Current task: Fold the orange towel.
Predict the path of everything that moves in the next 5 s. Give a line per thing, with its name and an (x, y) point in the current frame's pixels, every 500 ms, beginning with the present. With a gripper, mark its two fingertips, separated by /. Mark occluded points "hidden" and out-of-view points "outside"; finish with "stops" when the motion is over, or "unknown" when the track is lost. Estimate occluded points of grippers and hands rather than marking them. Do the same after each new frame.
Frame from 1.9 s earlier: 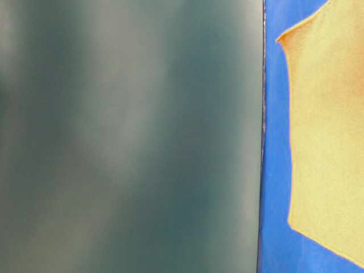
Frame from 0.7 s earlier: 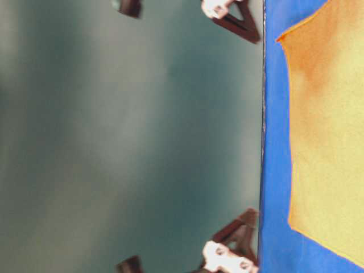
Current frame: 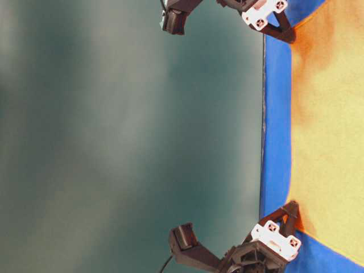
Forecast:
orange towel: (329, 132) (329, 132) (321, 132) (321, 131) (333, 130) (347, 130) (350, 130) stops
robot's left gripper: (290, 211)/(297, 204) (295, 209)/(296, 208) (276, 209)/(277, 208) (262, 224)/(264, 224) (326, 255)/(328, 257) outside outside (297, 248)/(321, 266) (311, 240)/(335, 249) (338, 243)/(358, 245) (350, 245)/(353, 245)
robot's right gripper: (289, 45)/(284, 39) (287, 46)/(283, 40) (266, 48)/(263, 42) (257, 28)/(253, 26) outside outside outside outside outside/(299, 2) (355, 0)/(332, 0) (347, 1)/(338, 2)

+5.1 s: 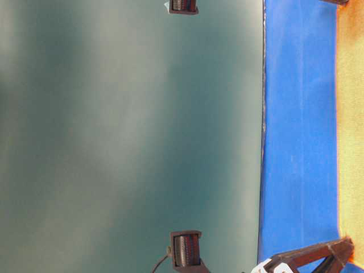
orange towel: (350, 130) (308, 135) (290, 133) (283, 122) (287, 101) (280, 86) (289, 50) (299, 15) (321, 80) (319, 100) (327, 121)
robot's left gripper: (349, 244)/(352, 245) (258, 243)/(259, 244) (228, 243)/(229, 244) (214, 201)/(214, 202) (208, 87)/(210, 87) (214, 51)/(217, 50) outside outside (307, 81)/(311, 81) (339, 113)/(344, 114) (316, 105)/(358, 108)
robot's right gripper: (346, 2)/(338, 2) (259, 4)/(255, 4) (218, 1)/(217, 1) (216, 37)/(213, 33) (197, 106)/(194, 100) (192, 118)/(189, 112) (187, 67)/(184, 62) (200, 55)/(196, 50) (232, 124)/(227, 118) (231, 135)/(227, 129) (238, 138)/(225, 122)

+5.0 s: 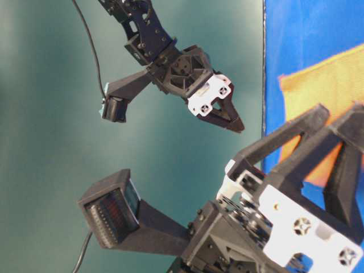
orange towel: (327, 121) (326, 122) (326, 122) (326, 122) (326, 122) (326, 122) (326, 122) (327, 122) (324, 123) (313, 125) (306, 126)
robot's left gripper: (316, 105)/(358, 107) (252, 155)/(276, 168) (191, 239)/(197, 251) outside (176, 229)/(180, 229) (237, 171)/(248, 156) (282, 166)/(295, 152) (288, 161)/(290, 159) (273, 160)/(275, 158) (256, 165)/(257, 163) (235, 169)/(237, 167)
robot's right gripper: (238, 138)/(225, 122) (224, 114)/(212, 102) (175, 36)/(172, 37) (180, 4)/(179, 12) (183, 46)/(181, 43) (259, 88)/(248, 75) (295, 93)/(283, 80) (292, 93)/(287, 88) (284, 93)/(280, 87) (264, 95)/(261, 90) (239, 92)/(236, 87)

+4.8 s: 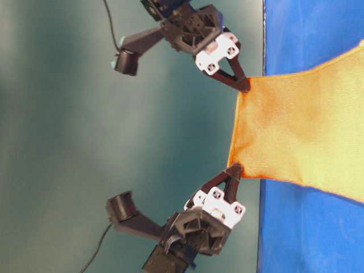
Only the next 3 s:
orange towel: (304, 126) (311, 125) (339, 124) stops
robot's left gripper: (234, 164)/(236, 163) (261, 182)/(263, 182) (342, 198)/(346, 200) outside (337, 199)/outside (226, 254)/outside outside
robot's right gripper: (244, 94)/(241, 89) (261, 82)/(256, 79) (326, 62)/(317, 62) (354, 59)/(344, 60) (362, 51)/(332, 56) (208, 4)/(201, 22) outside

